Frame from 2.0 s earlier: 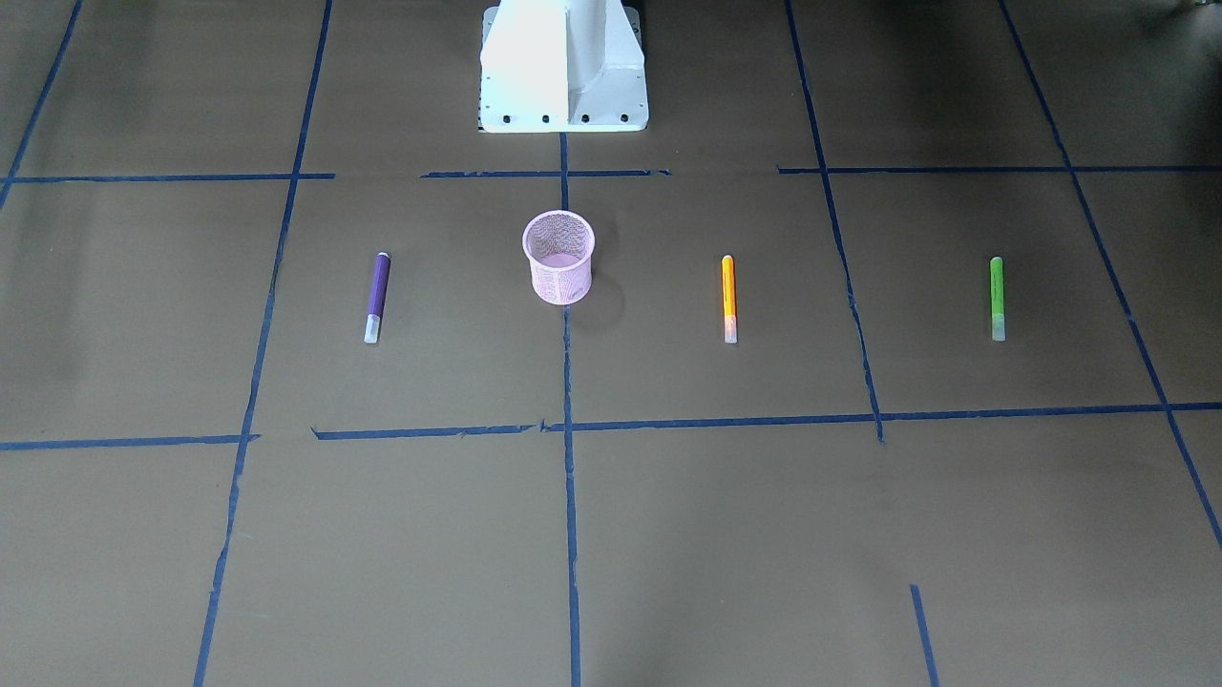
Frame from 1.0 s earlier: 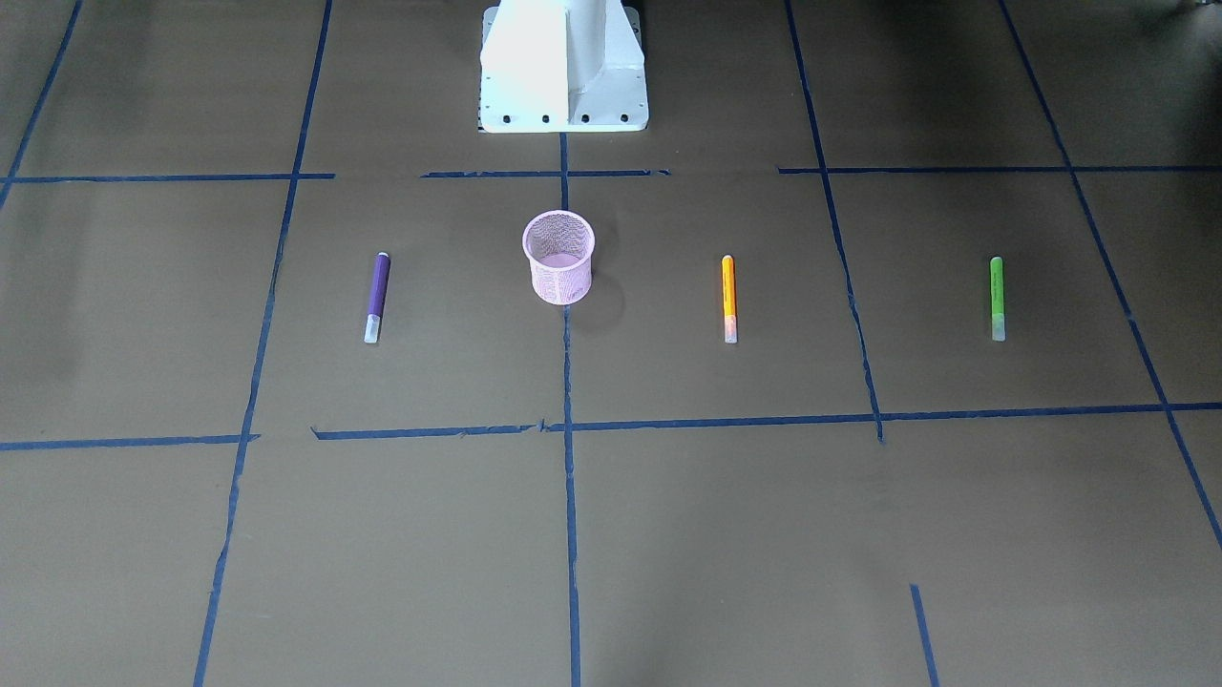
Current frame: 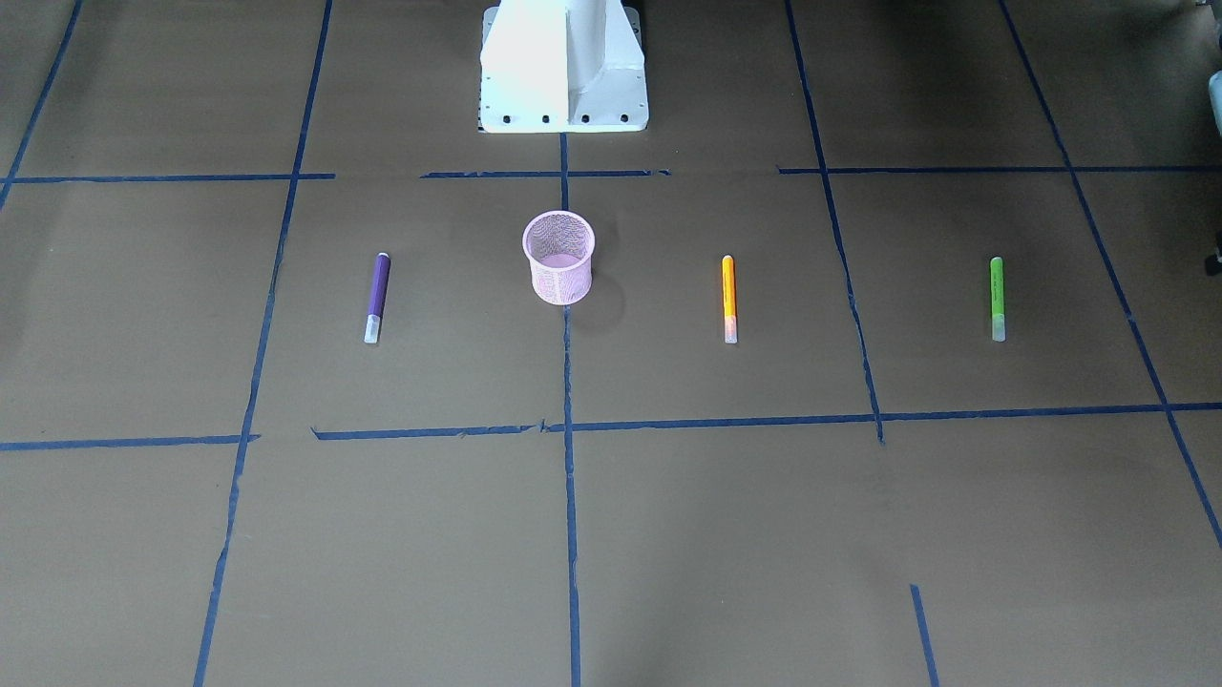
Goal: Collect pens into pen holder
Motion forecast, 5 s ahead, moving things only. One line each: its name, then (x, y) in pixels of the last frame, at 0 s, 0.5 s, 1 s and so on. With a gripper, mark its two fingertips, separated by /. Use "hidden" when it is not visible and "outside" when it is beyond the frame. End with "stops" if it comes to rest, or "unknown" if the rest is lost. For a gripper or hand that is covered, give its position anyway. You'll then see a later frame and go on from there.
robot's left gripper: outside/(1206, 271) (1181, 311)/(1111, 297) (1043, 326)/(982, 306) (1031, 328)/(969, 309) (1031, 328)/(970, 311) (1028, 328)/(967, 310) stops

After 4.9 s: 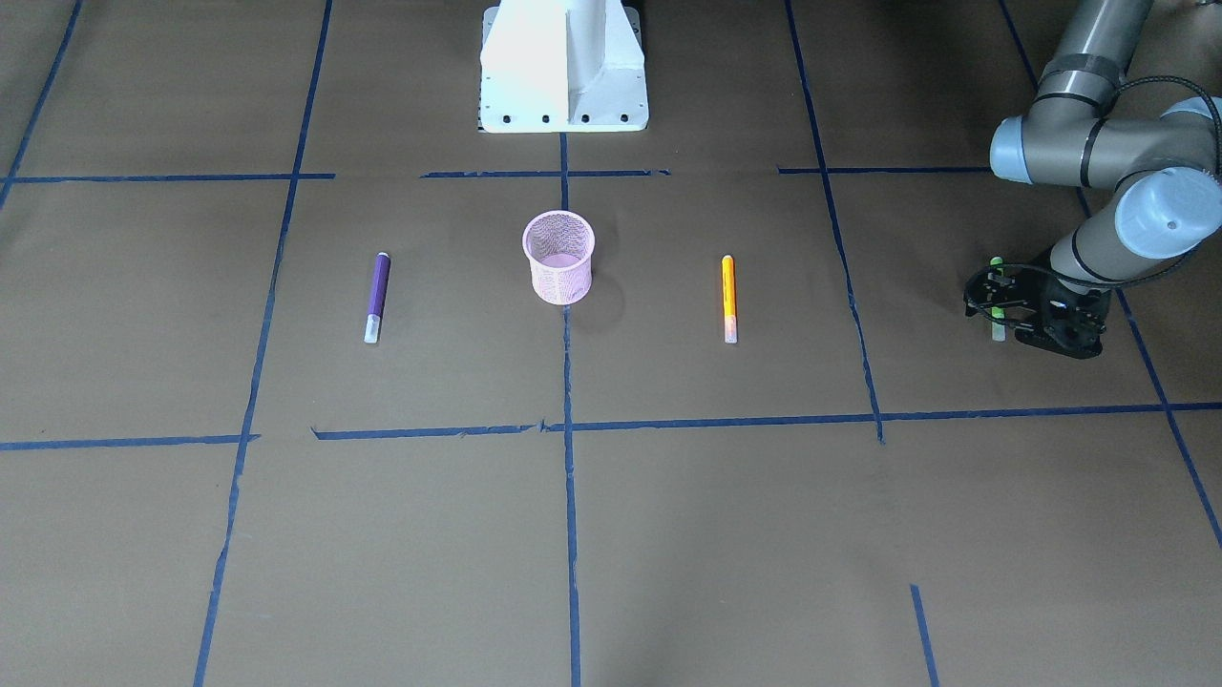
green highlighter pen: (997, 300) (995, 299) (993, 298) (964, 300) (917, 304) (870, 308) (762, 287) (608, 249) (571, 236) stops
robot's left gripper: (1023, 328)/(966, 312) (1010, 329)/(969, 317) (993, 326)/(982, 323) (990, 326)/(979, 323) (990, 334)/(978, 330) (906, 350)/(892, 344) (727, 327)/(714, 319) (590, 281)/(577, 273) (552, 263)/(541, 255) (551, 253)/(541, 245) (551, 251)/(541, 243)

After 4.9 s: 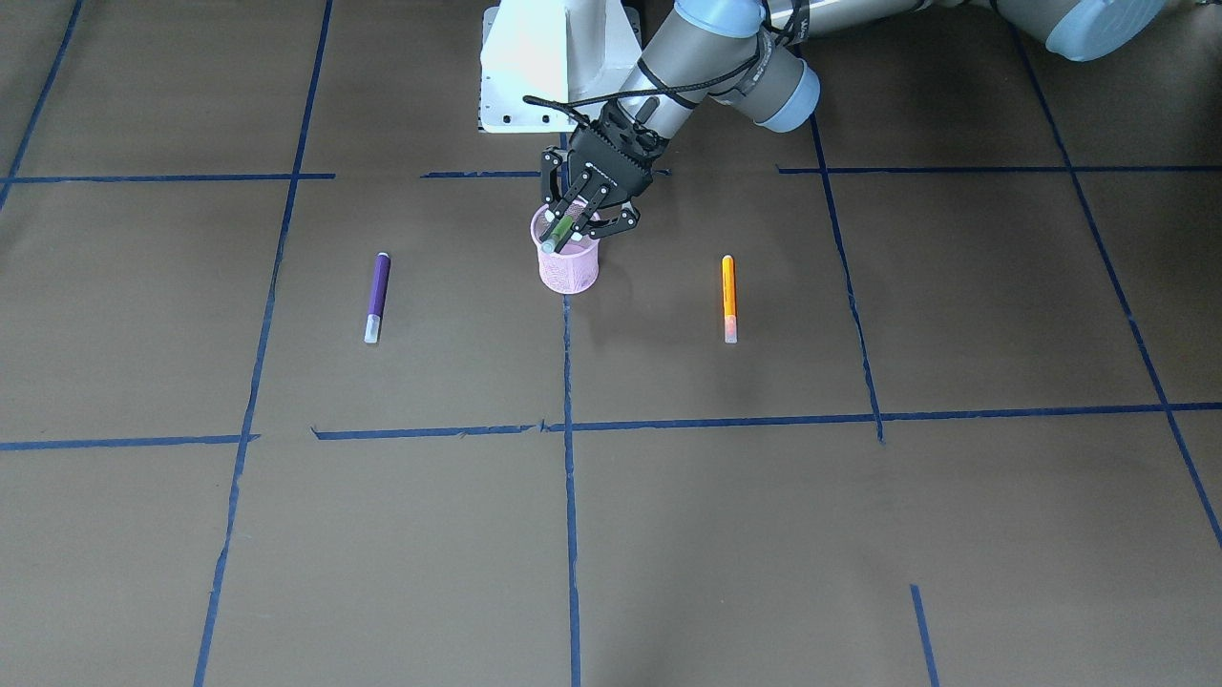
green highlighter pen: (565, 225) (567, 242) (569, 254) stops
robot's left gripper: (551, 251)/(541, 243) (560, 258)/(532, 237) (579, 263)/(518, 219) (629, 296)/(562, 259) (696, 302)/(626, 273) (720, 300)/(649, 275) (737, 301)/(665, 276) (775, 301)/(705, 280) (767, 294)/(701, 276) (766, 303)/(702, 288) (767, 324)/(704, 310)
robot's right gripper: outside outside outside outside outside outside outside outside outside (49, 341)/(33, 346) (249, 298)/(233, 303)

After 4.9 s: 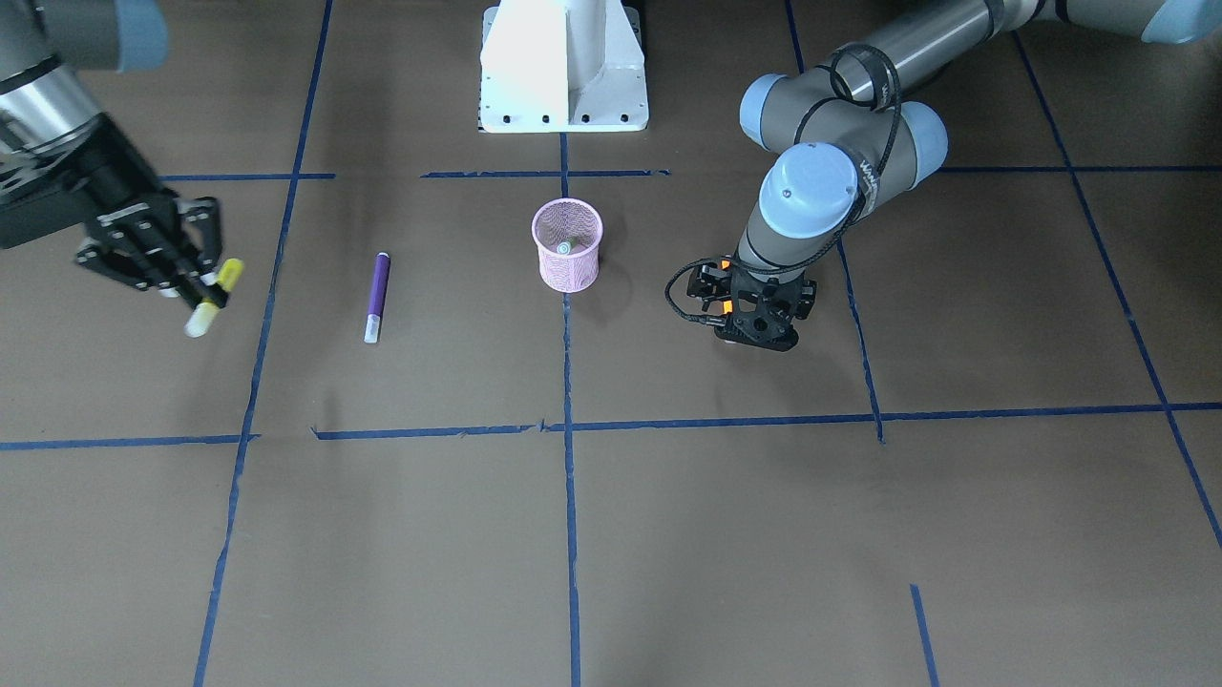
yellow highlighter pen: (214, 298) (342, 246) (444, 213) (486, 221) (528, 230) (561, 236) (569, 232) (572, 236) (570, 244) stops
robot's left gripper: (768, 320)/(705, 307) (761, 326)/(700, 312) (757, 324)/(696, 311) (755, 323)/(693, 310) (754, 322)/(693, 310) (754, 322)/(692, 309) (753, 322)/(692, 309) (753, 322)/(692, 309) (753, 322)/(692, 309) (753, 322)/(693, 310) (741, 323)/(704, 315)
robot's right gripper: (217, 305)/(202, 310) (370, 255)/(355, 261) (468, 198)/(454, 206) (525, 177)/(512, 184) (563, 211)/(549, 216) (570, 246)/(556, 251) (582, 230)/(568, 235) (582, 223)/(568, 228) (597, 215)/(544, 233) (580, 242)/(508, 264) (527, 283)/(451, 302)

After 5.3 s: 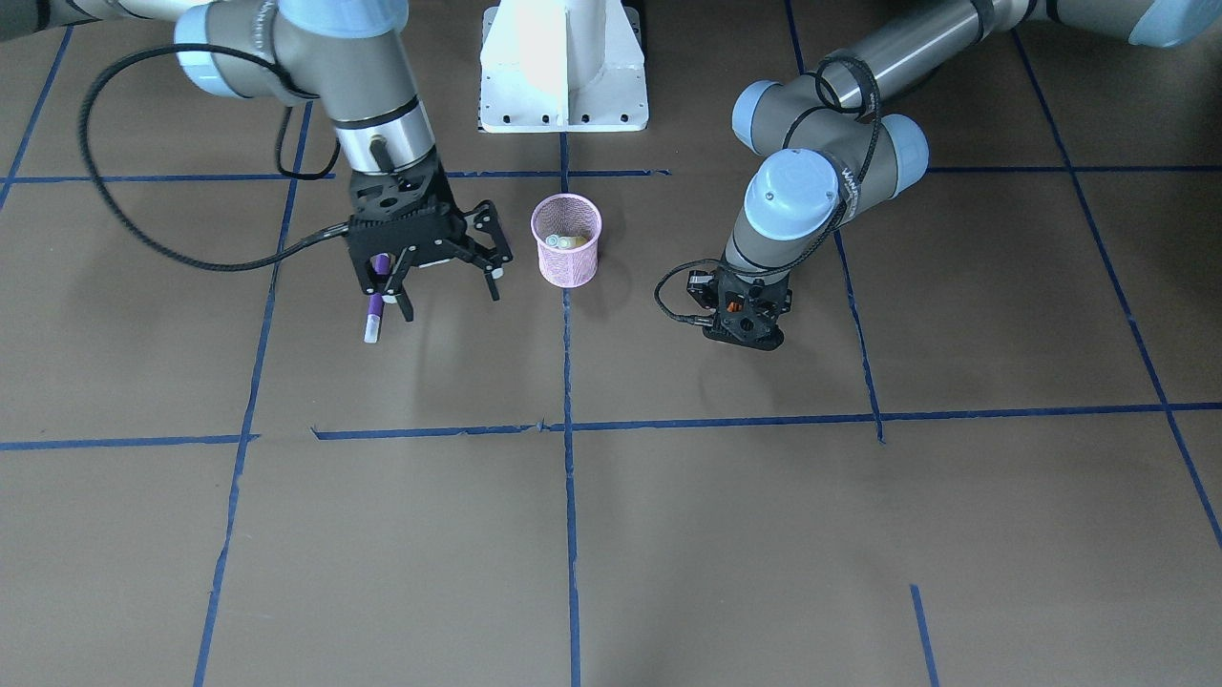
orange highlighter pen: (733, 302) (735, 306) (729, 302) (698, 280) (653, 257) (609, 235) (590, 225) (590, 225) (590, 225) (583, 232) (576, 241)
robot's left gripper: (729, 322)/(715, 319) (732, 326)/(720, 324) (736, 328)/(723, 324) (690, 302)/(675, 297) (609, 281)/(594, 274) (562, 262)/(548, 254) (586, 268)/(573, 262) (583, 265)/(570, 259) (581, 256)/(570, 249) (580, 251)/(567, 244) (601, 249)/(542, 217)
robot's right gripper: (496, 296)/(417, 316) (404, 311)/(322, 328) (366, 321)/(288, 334) (365, 320)/(290, 330) (394, 302)/(324, 307) (395, 303)/(326, 303) (403, 302)/(336, 302) stops

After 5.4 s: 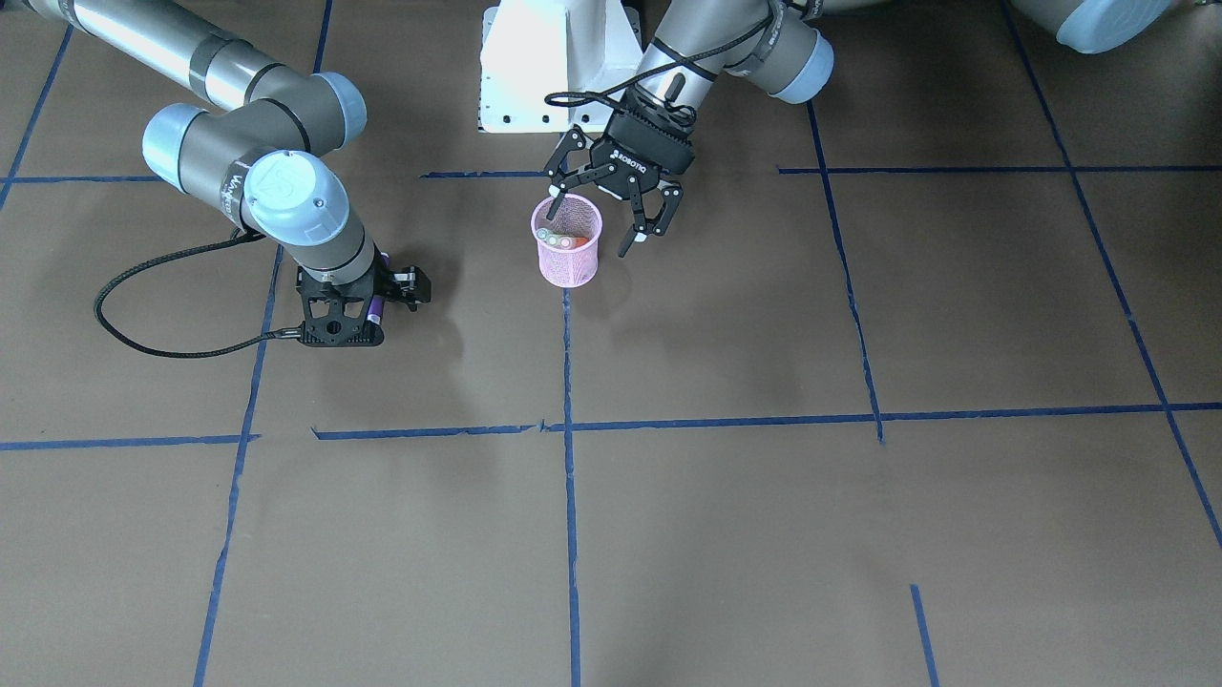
purple highlighter pen: (376, 298) (378, 298) (380, 298) (383, 299) (387, 305) (398, 301) (423, 294) (461, 278) (509, 241) (558, 204) (582, 185)
robot's left gripper: (614, 256)/(549, 222) (649, 265)/(581, 237) (660, 268)/(591, 241) (678, 276)/(609, 249) (758, 297)/(686, 276) (926, 317)/(851, 297) (1130, 341)/(1050, 320) outside outside stops
robot's right gripper: (412, 305)/(347, 306) (414, 306)/(349, 306) (402, 309)/(361, 309) (388, 312)/(374, 312) (392, 318)/(379, 318) (402, 316)/(389, 317) (422, 305)/(408, 307) (475, 293)/(460, 296) (534, 257)/(520, 261) (585, 217)/(570, 221) (586, 212)/(573, 216)

